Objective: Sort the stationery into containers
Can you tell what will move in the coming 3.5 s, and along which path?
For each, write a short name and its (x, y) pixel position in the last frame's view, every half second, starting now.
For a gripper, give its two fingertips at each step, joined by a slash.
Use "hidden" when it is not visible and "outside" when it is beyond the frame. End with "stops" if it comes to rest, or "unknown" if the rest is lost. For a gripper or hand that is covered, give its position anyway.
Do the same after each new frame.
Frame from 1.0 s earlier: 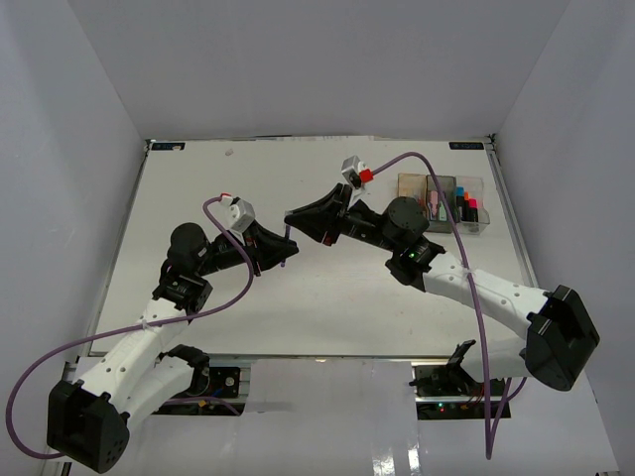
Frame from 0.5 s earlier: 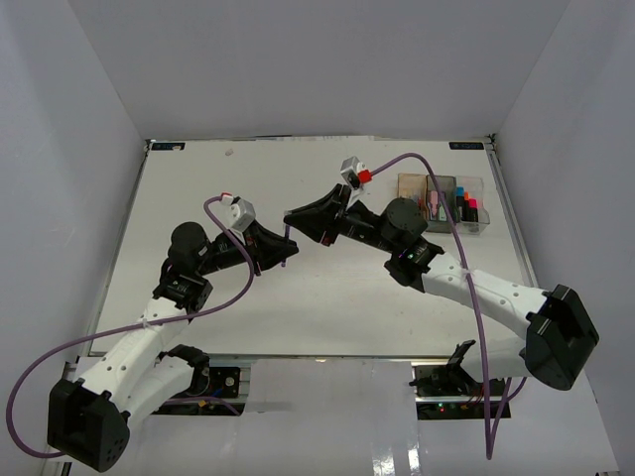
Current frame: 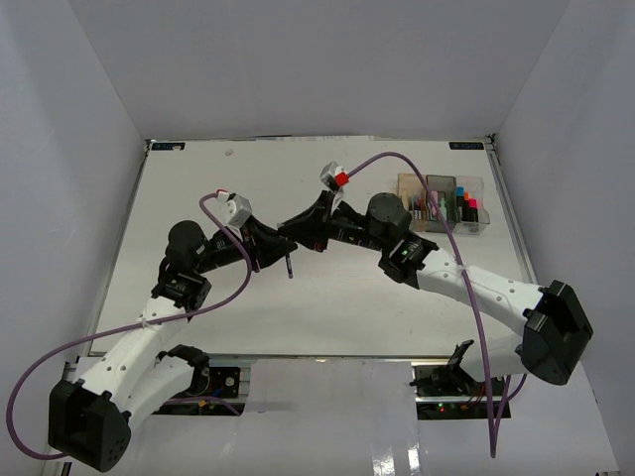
purple pen: (287, 253) (303, 252) (366, 214) (419, 190) (419, 206) stops
robot's left gripper: (295, 238)/(297, 244) (292, 236)/(302, 260) (265, 230)/(289, 240) (244, 232)/(273, 236) (241, 231)/(270, 234) (235, 227)/(265, 230) (200, 216)/(235, 218) (197, 239)/(231, 240)
robot's right gripper: (278, 228)/(279, 226) (286, 233)/(287, 231) (373, 182)/(375, 182) (422, 166)/(424, 166) (405, 181)/(422, 181) (438, 163)/(477, 164) (474, 215)/(516, 216) (459, 244)/(497, 245)

